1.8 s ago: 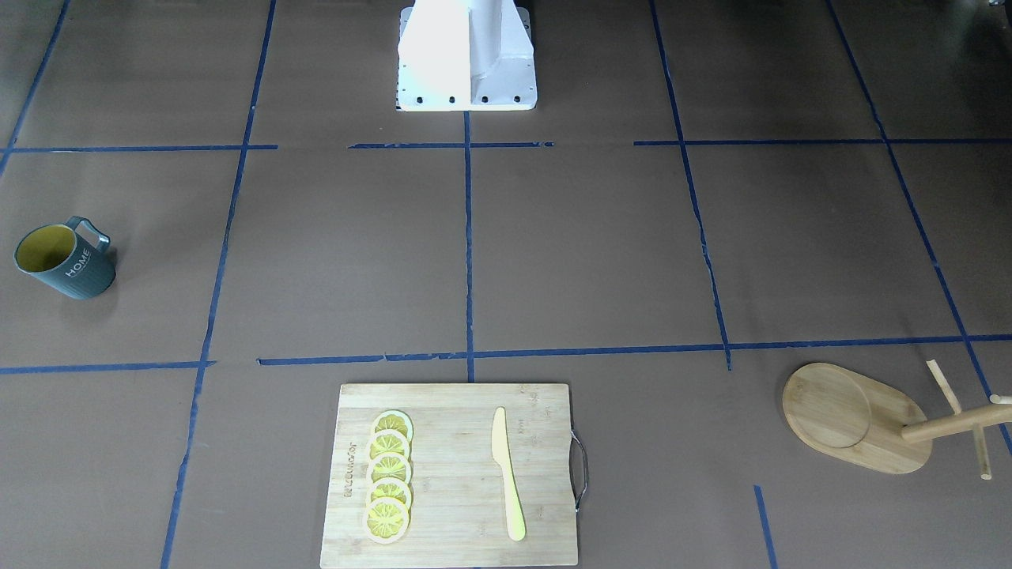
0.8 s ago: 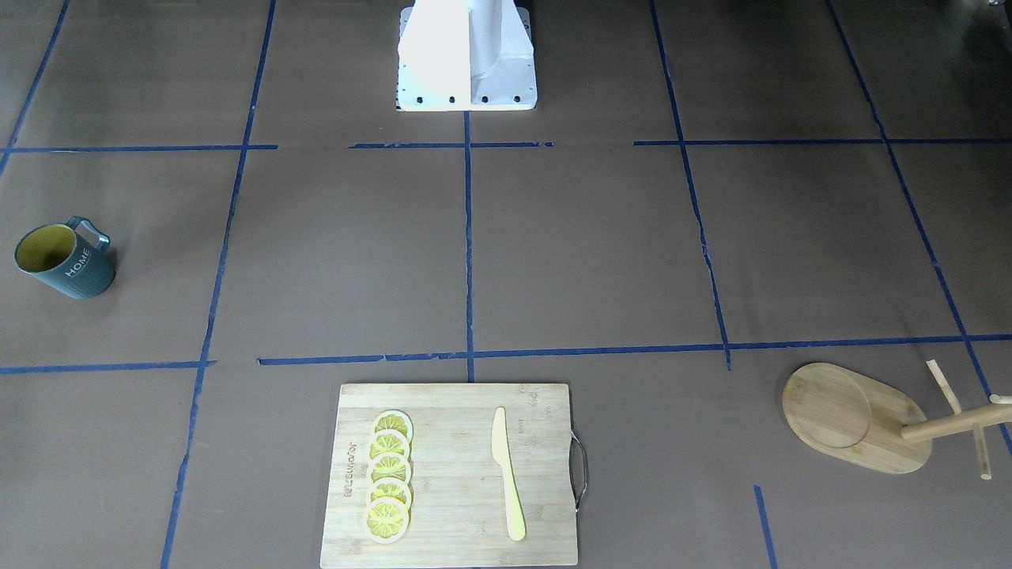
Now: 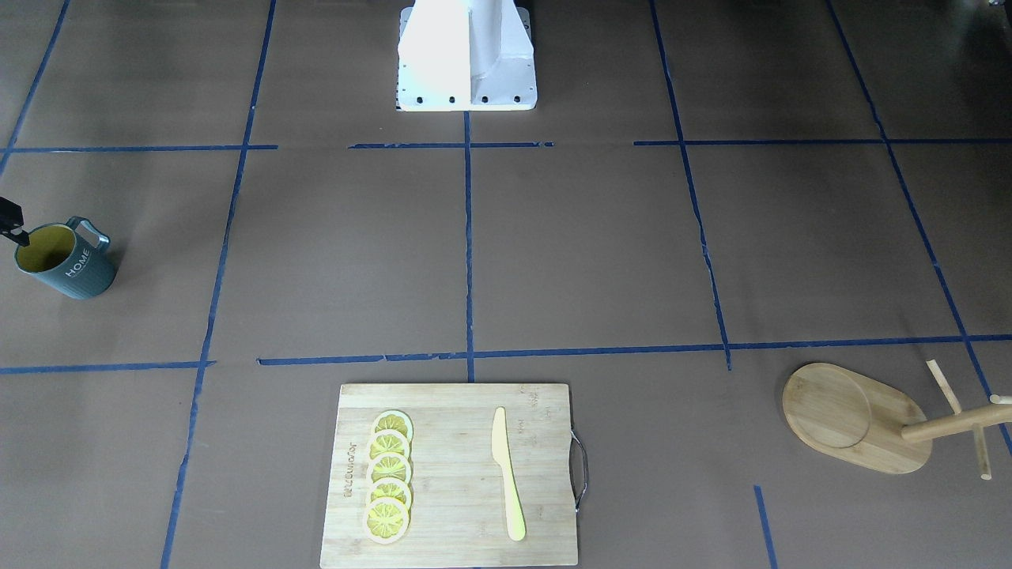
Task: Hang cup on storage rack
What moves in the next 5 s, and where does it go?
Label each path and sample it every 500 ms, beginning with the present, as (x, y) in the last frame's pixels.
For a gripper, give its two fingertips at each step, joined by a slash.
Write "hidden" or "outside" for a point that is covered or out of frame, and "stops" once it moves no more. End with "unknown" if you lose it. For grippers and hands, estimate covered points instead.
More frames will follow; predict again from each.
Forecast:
blue mug: (66, 259) (66, 259) (66, 259) (66, 259) (91, 262) (118, 266) (152, 268) (227, 264) (302, 260) (362, 254) (400, 245)
robot's right gripper: (24, 244)/outside (49, 258)/outside (63, 261)/outside (63, 266)/(22, 280) (47, 274)/(44, 275) (58, 275)/(55, 276) (131, 280)/(128, 280) (260, 272)/(257, 272) (334, 254)/(331, 253) (311, 260)/(308, 259) (329, 245)/(326, 244)

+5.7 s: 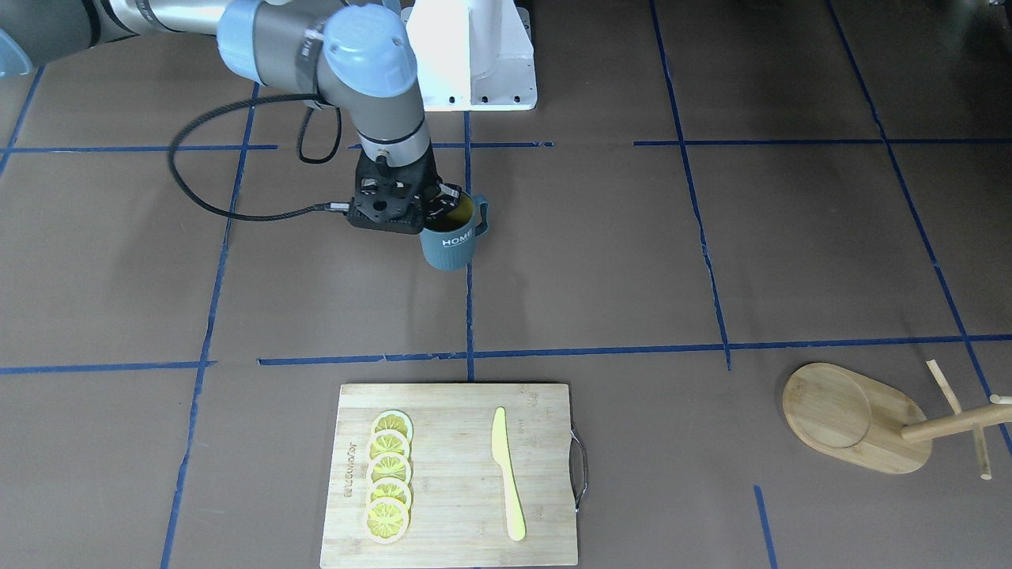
blue mug: (452, 232) (464, 236) (476, 240) stops
robot's left gripper: outside outside outside outside outside outside outside outside outside/(1010, 212) (917, 235)/(866, 195) (728, 241)/(686, 197)
robot's right gripper: (428, 233)/(424, 233) (443, 236)/(440, 235) (454, 244)/(451, 243) (469, 230)/(428, 227) (390, 224)/(320, 223) (142, 265)/(59, 276) outside outside stops

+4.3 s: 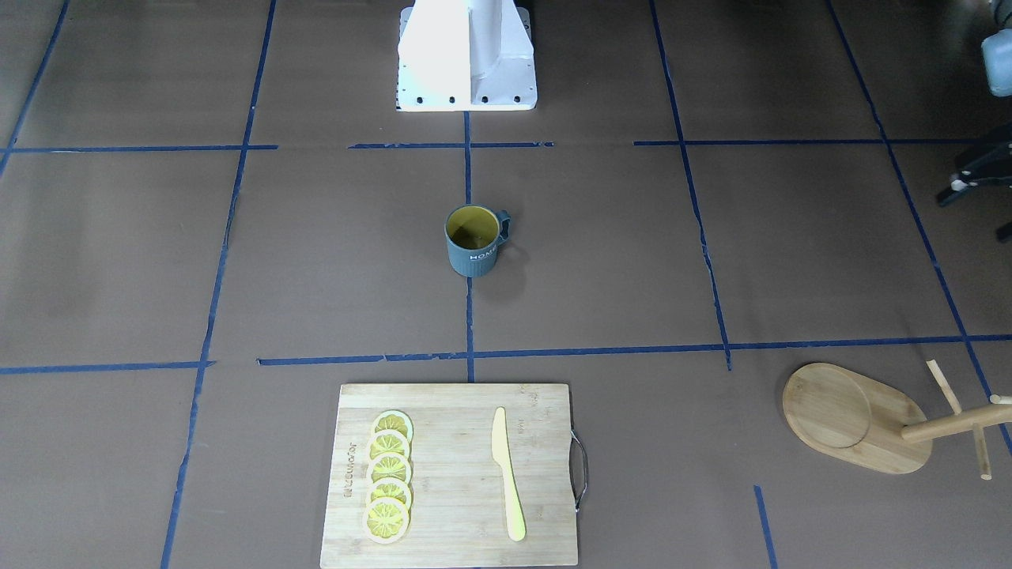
blue mug: (476, 240) (476, 240) (476, 240) (476, 240) (476, 240) (476, 240) (476, 240) (471, 242) (468, 245) (476, 250) (502, 271)
robot's left gripper: (997, 236)/(942, 204) (805, 239)/(759, 195) (643, 236)/(604, 192) (550, 221)/(515, 183) (524, 226)/(490, 192) (519, 231)/(485, 197) (514, 243)/(481, 209) (507, 247)/(480, 219) (491, 238)/(484, 230) (487, 233)/(478, 225) (502, 250)/(493, 243)

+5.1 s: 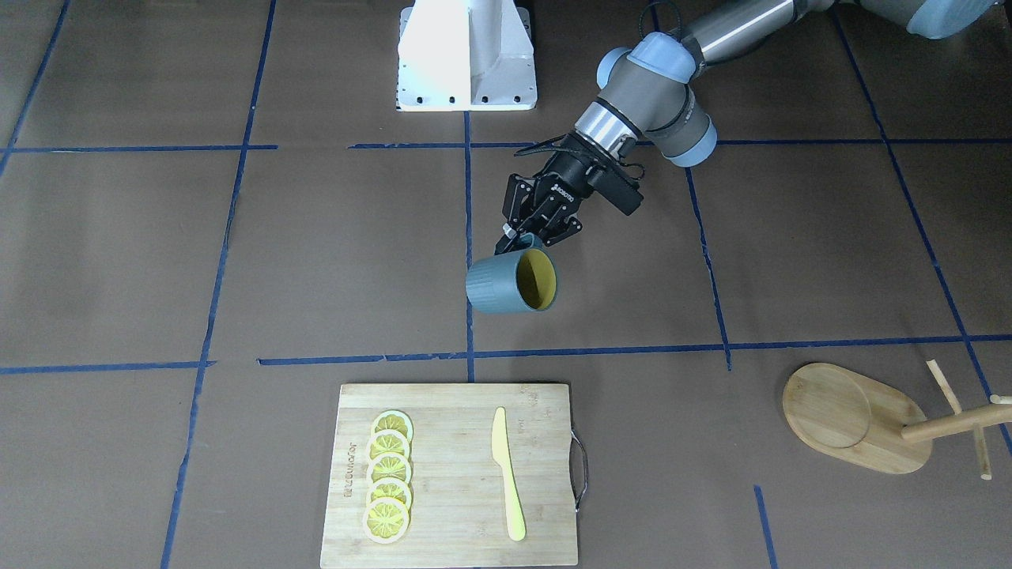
blue mug: (512, 280) (629, 345) (753, 375) (840, 378) (905, 380) (937, 380) (961, 391) (970, 401) (973, 389) (974, 391) (973, 404)
robot's left gripper: (512, 258)/(503, 252) (606, 309)/(602, 309) (717, 332)/(720, 338) (822, 338)/(830, 346) (866, 330)/(875, 336) (906, 326)/(920, 334) (949, 356)/(967, 366) (960, 359)/(977, 367) (963, 345)/(980, 352) (965, 347)/(981, 355) (950, 335)/(1009, 362)

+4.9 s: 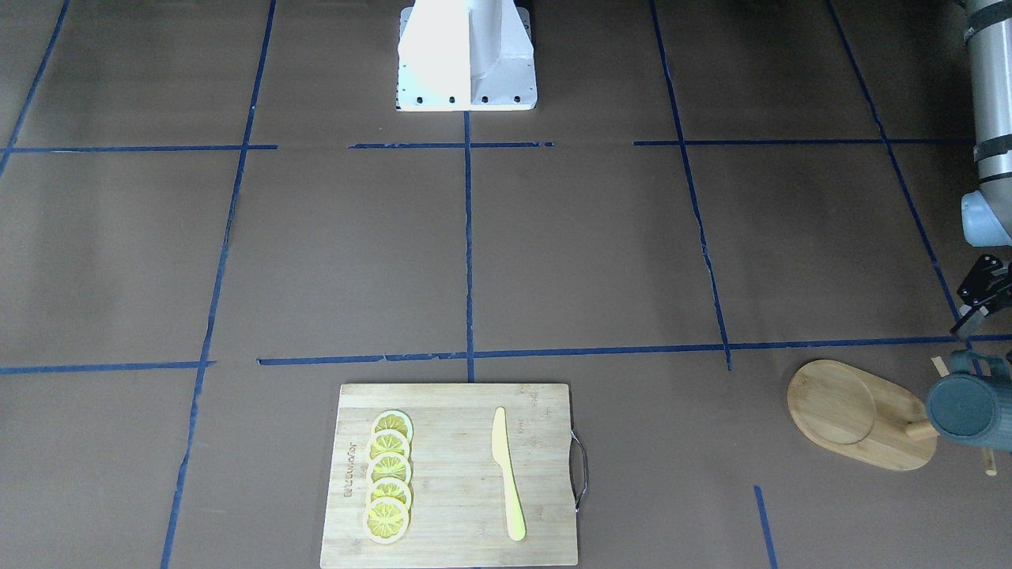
robot's left gripper: (956, 342)/(995, 360) (946, 324)/outside (934, 291)/(980, 309) (968, 244)/(995, 240) (987, 243)/(986, 219) (1006, 262)/(983, 232) outside/(998, 266) outside outside outside outside

